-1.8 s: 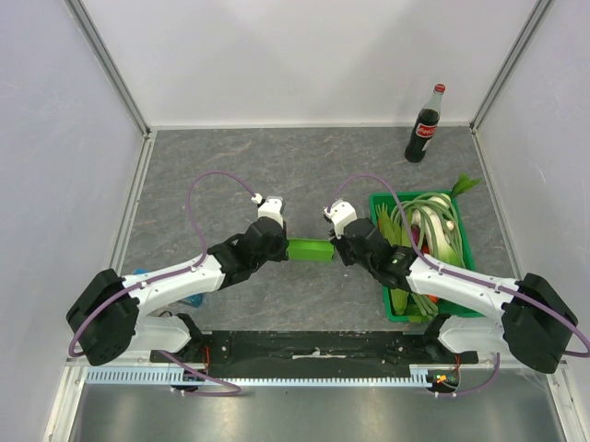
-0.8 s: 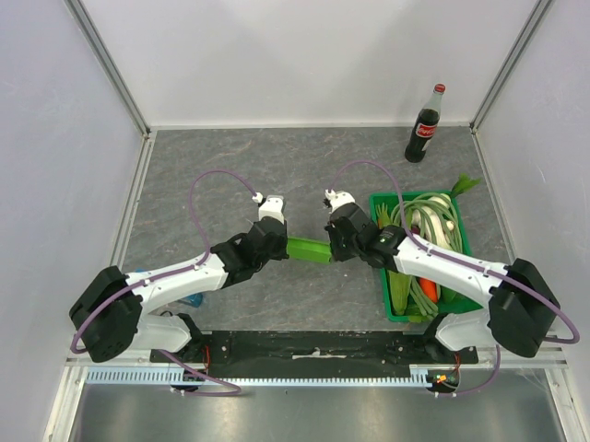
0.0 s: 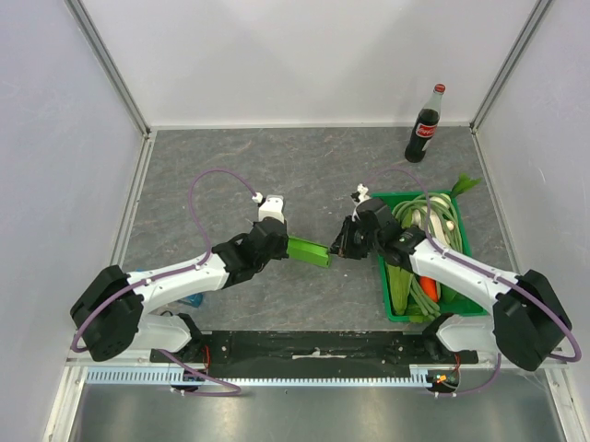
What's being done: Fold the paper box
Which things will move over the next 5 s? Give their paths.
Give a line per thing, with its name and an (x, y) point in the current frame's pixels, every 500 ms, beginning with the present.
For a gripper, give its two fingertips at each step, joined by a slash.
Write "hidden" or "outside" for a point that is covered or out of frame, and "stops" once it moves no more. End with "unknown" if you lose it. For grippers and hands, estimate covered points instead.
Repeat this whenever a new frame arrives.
robot's right gripper: (327, 252)/(327, 252) (327, 248)/(330, 248) (339, 252)/(348, 247) (332, 247)/(339, 242) (334, 248)/(341, 243) (336, 248)/(339, 245) (333, 245)/(333, 245) (327, 255)/(327, 255) (326, 253)/(326, 253) (320, 245)/(320, 245) (343, 236)/(348, 235)

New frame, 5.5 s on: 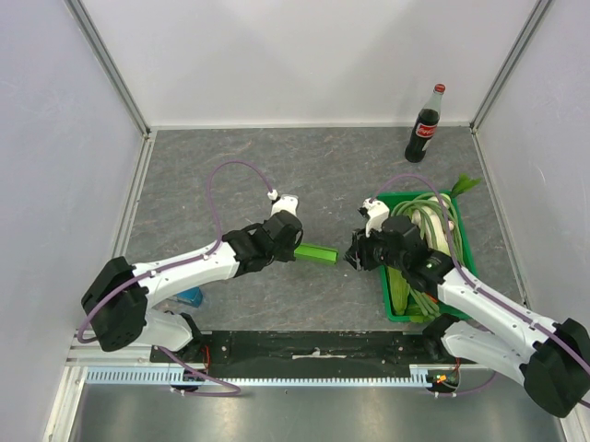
robot's right gripper: (343, 256)/(352, 252) (335, 257)/(344, 252) (337, 254)/(342, 251) (336, 249)/(336, 249) (334, 250)/(334, 250) (331, 251)/(331, 251) (338, 254)/(338, 254) (337, 256)/(338, 255) (334, 241)/(351, 239) (319, 234)/(326, 234) (321, 235)/(326, 235)

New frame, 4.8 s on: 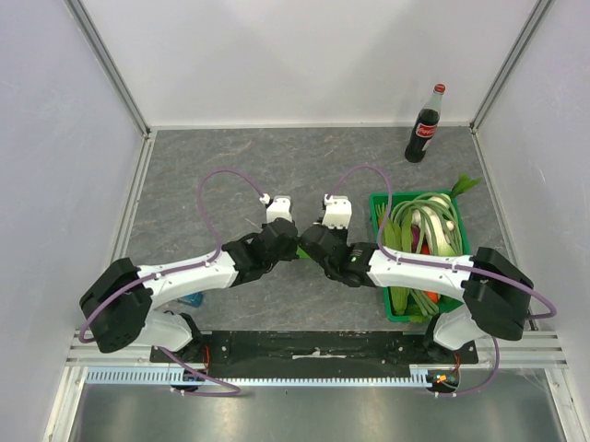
green paper box: (316, 251) (314, 251) (315, 254) (317, 257) (317, 257) (317, 254) (317, 257) (319, 251) (313, 248) (312, 231) (307, 234)
robot's left gripper: (294, 242)/(294, 242) (294, 246)/(294, 246) (281, 261)/(292, 262) (290, 257)/(295, 255) (301, 263)/(302, 262) (302, 265)/(302, 265) (299, 265)/(300, 265) (301, 256)/(301, 256) (299, 249)/(299, 248) (297, 232)/(298, 232) (290, 226)/(296, 228)
robot's right gripper: (321, 235)/(326, 235) (321, 238)/(326, 238) (324, 250)/(334, 249) (327, 242)/(346, 237) (322, 255)/(336, 250) (316, 255)/(328, 253) (316, 260)/(320, 262) (314, 254)/(316, 258) (306, 249)/(306, 255) (303, 233)/(302, 239) (300, 236)/(299, 241)

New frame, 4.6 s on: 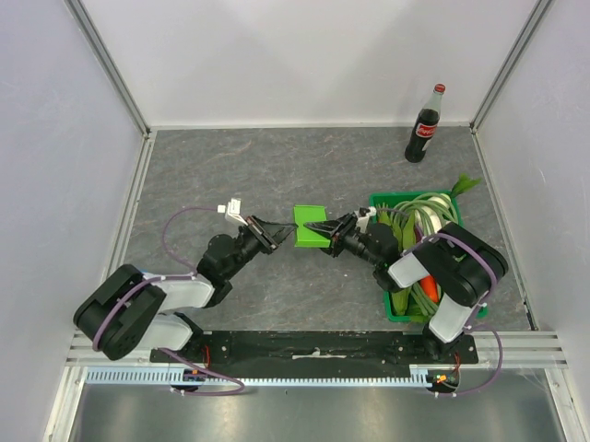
green paper box: (312, 227) (305, 237) (304, 232) (303, 230) (300, 232) (288, 240) (275, 248) (273, 252) (273, 255) (277, 256) (299, 265)
robot's left gripper: (297, 226)/(298, 225) (274, 219)/(281, 223) (269, 227)/(279, 234) (283, 232)/(286, 236) (288, 224)/(288, 224) (276, 227)/(278, 223) (258, 241)/(261, 233) (255, 253)/(257, 245) (256, 259)/(259, 252) (261, 259)/(264, 247) (242, 243)/(252, 236)
robot's right gripper: (303, 228)/(302, 233) (300, 241)/(300, 245) (302, 236)/(301, 239) (302, 232)/(301, 236) (295, 241)/(292, 242) (292, 232)/(302, 225) (282, 300)/(298, 265) (273, 287)/(286, 261) (284, 265)/(297, 243) (285, 262)/(290, 252) (312, 276)/(316, 269)

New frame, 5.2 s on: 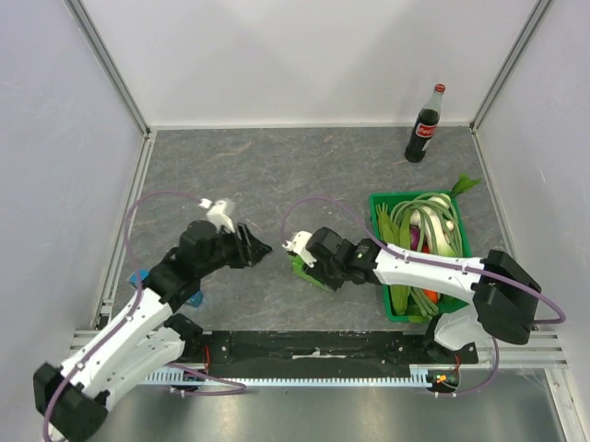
robot's left gripper: (259, 248)/(270, 248) (281, 255)/(288, 265) (288, 250)/(291, 254) (288, 249)/(291, 254) (289, 255)/(292, 260) (290, 253)/(292, 257) (292, 253)/(293, 254) (295, 253)/(295, 253) (294, 256)/(294, 256) (282, 251)/(285, 253) (282, 247)/(289, 253)

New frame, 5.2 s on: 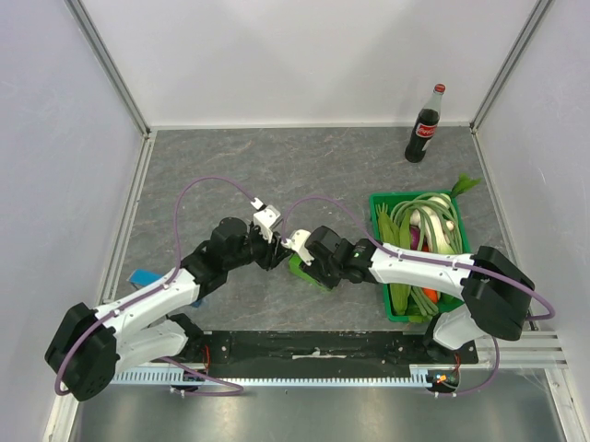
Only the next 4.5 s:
robot's left gripper: (284, 245)/(290, 251) (285, 248)/(290, 253) (287, 251)/(291, 256) (286, 250)/(289, 253) (292, 255)/(293, 257) stops

